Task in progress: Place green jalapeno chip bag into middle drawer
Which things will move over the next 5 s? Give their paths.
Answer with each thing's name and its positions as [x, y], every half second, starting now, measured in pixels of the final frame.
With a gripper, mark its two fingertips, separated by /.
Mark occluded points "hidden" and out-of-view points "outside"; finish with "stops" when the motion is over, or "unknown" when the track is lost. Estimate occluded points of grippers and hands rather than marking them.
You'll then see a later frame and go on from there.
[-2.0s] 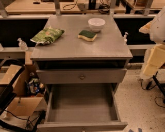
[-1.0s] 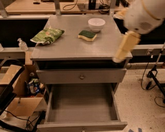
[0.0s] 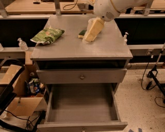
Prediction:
green jalapeno chip bag: [47, 36] [47, 36] [47, 36] [47, 36] [47, 36] [47, 36] [47, 36] [45, 35] [44, 34] [43, 32] [43, 28]
robot gripper with yellow fingers: [86, 42]/[86, 1] [76, 38]/[78, 3] [65, 36]/[71, 8] [60, 37]/[67, 11] [57, 38]/[63, 14] [51, 40]/[57, 19] [45, 43]/[51, 26] [43, 41]/[48, 28] [44, 39]/[47, 29] [45, 36]/[47, 29] [44, 30]/[46, 24]

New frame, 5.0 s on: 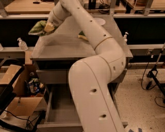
green jalapeno chip bag: [43, 28] [47, 15] hidden hidden [31, 3] [33, 8] [37, 13] [60, 54] [92, 72] [92, 75] [91, 77]
robot gripper with yellow fingers: [44, 30]/[46, 24] [49, 18]/[51, 10] outside outside [41, 4]/[45, 1] [44, 11]/[48, 2] [46, 20]/[53, 6] [65, 61]/[71, 49] [95, 78]/[101, 69] [95, 80]/[100, 72] [94, 82]/[99, 74]

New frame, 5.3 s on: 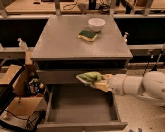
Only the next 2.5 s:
green jalapeno chip bag: [91, 79] [82, 89] [75, 94] [71, 99] [70, 103] [68, 108]
robot gripper with yellow fingers: [94, 84]/[98, 76] [85, 92]/[89, 86] [78, 98]/[82, 91] [74, 101]/[78, 94] [73, 103]/[78, 93] [71, 105]/[77, 92]

